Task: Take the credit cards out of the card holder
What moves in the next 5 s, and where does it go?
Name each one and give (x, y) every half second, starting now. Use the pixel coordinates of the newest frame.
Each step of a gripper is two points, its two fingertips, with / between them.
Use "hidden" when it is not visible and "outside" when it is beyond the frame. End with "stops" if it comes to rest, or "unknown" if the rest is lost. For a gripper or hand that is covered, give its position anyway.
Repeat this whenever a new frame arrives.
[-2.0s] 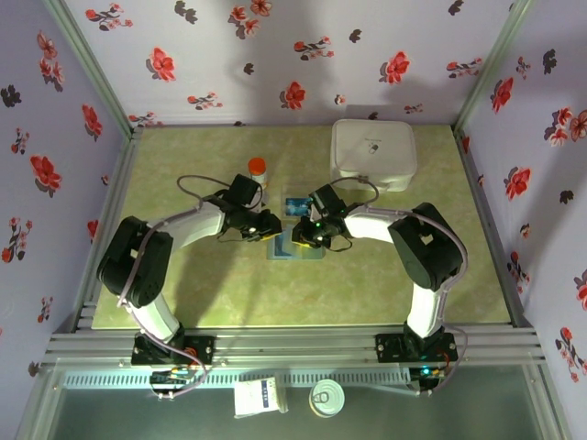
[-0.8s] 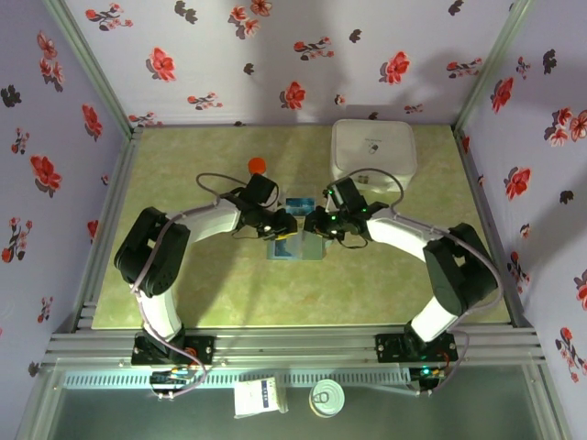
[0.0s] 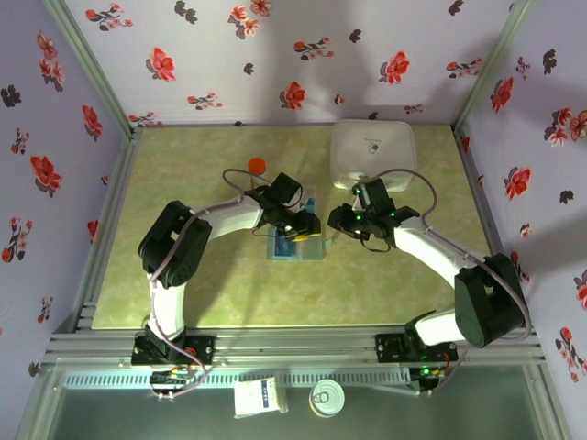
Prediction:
robot's left gripper: (308, 237)/(319, 233) (284, 225)/(294, 221) (273, 237)/(279, 234) (273, 241)/(277, 239) (273, 241)/(275, 240) (271, 242)/(276, 240) (270, 240)/(274, 238) (278, 240)/(278, 240) stops
robot's right gripper: (331, 222)/(338, 225) (308, 228)/(314, 230) (291, 236)/(297, 237) (289, 239)/(294, 240) (288, 240)/(293, 241) (292, 239)/(297, 240) (294, 236)/(299, 237) (296, 235)/(301, 237) (295, 236)/(300, 238) (293, 239)/(298, 241) (292, 239)/(295, 240)

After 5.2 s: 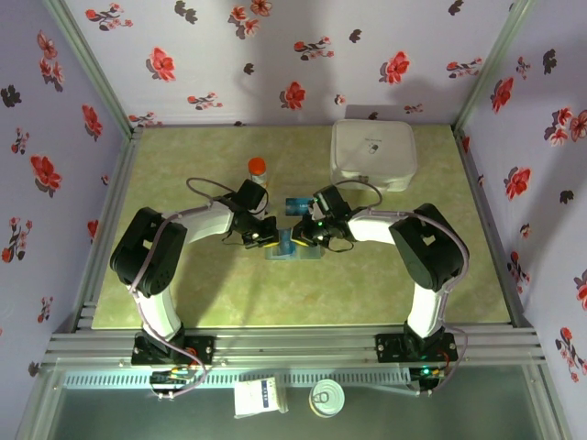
blue credit card: (288, 242) (293, 241) (302, 240) (310, 223) (304, 207) (300, 196) (299, 198) (298, 203) stops
robot's left gripper: (277, 243)/(277, 243) (277, 243)/(277, 243) (277, 243)/(277, 242) (271, 234)/(277, 232) (255, 239)/(263, 236) (247, 239)/(255, 236) (243, 237)/(251, 234) (247, 236)/(254, 233) (259, 240)/(264, 238) (266, 243)/(267, 243) (267, 244)/(267, 244)
robot's right gripper: (292, 238)/(294, 239) (300, 237)/(301, 237) (307, 235)/(307, 235) (312, 219)/(313, 219) (310, 205)/(311, 204) (299, 190)/(299, 190) (299, 196)/(299, 195) (304, 198)/(304, 194) (301, 213)/(305, 210) (295, 224)/(301, 224) (281, 230)/(287, 233)

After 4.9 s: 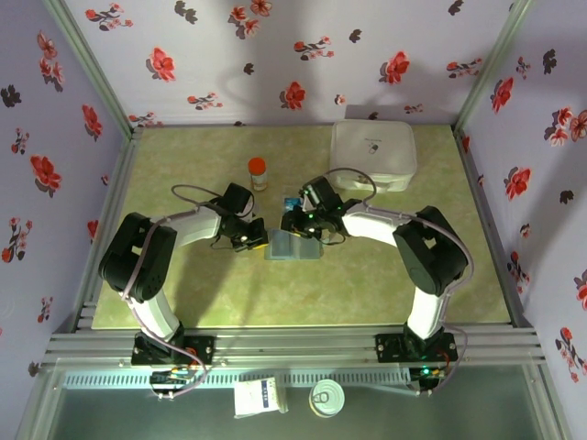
robot's left gripper: (266, 244)/(267, 244) (266, 245)/(266, 245) (265, 246)/(265, 246) (261, 247)/(261, 247) (261, 241)/(262, 240) (272, 236)/(281, 232) (284, 240)/(290, 237) (292, 233)/(301, 229) (301, 240)/(314, 235) (289, 228)/(300, 223) (266, 238)/(272, 236)
robot's right gripper: (282, 228)/(289, 230) (279, 238)/(285, 240) (282, 242)/(289, 244) (287, 241)/(293, 244) (293, 243)/(298, 245) (294, 243)/(298, 245) (293, 243)/(298, 245) (314, 223)/(319, 226) (325, 224)/(332, 227) (314, 230)/(321, 232) (290, 230)/(296, 232)

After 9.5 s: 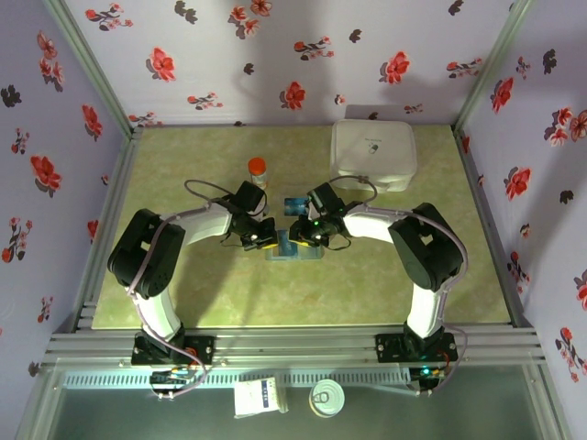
blue credit card: (288, 243) (289, 243) (290, 243) (290, 243) (288, 243) (287, 242) (292, 241) (308, 236) (315, 211) (306, 193) (298, 198)
robot's left gripper: (275, 244)/(276, 244) (275, 244)/(275, 244) (275, 244)/(275, 244) (275, 244)/(275, 244) (275, 244)/(275, 244) (275, 244)/(275, 244) (275, 244)/(275, 244) (275, 244)/(275, 243) (269, 235)/(271, 234) (253, 241)/(256, 240) (248, 241)/(251, 240)
robot's right gripper: (291, 238)/(297, 241) (293, 239)/(299, 241) (292, 237)/(298, 239) (296, 240)/(302, 243) (292, 239)/(296, 241) (290, 237)/(293, 239) (296, 237)/(297, 237) (311, 232)/(311, 232) (318, 208)/(318, 208) (306, 188)/(306, 188) (296, 194)/(296, 194)

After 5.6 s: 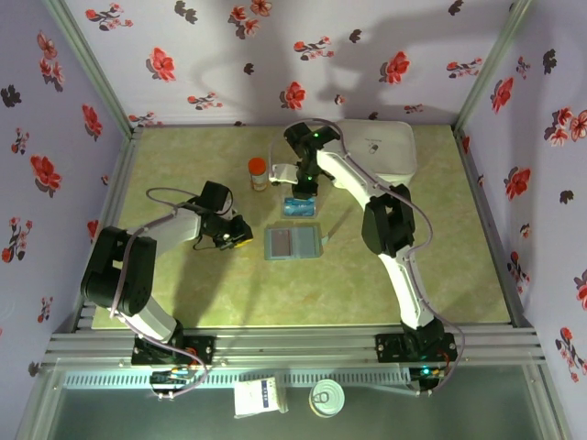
robot's left gripper: (247, 240)/(251, 239) (255, 233)/(258, 232) (265, 238)/(266, 238) (267, 243)/(267, 243) (267, 244)/(267, 244) (267, 244)/(267, 244) (266, 244)/(267, 244) (267, 241)/(268, 240) (276, 237)/(282, 234) (282, 236)/(286, 234) (287, 234)/(293, 230)
robot's right gripper: (299, 197)/(299, 193) (299, 196)/(303, 189) (303, 209)/(312, 209) (294, 224)/(304, 226) (281, 230)/(290, 233) (278, 240)/(287, 243) (283, 239)/(292, 242) (289, 240)/(297, 243) (289, 240)/(297, 243) (290, 239)/(298, 242) (305, 223)/(312, 226)

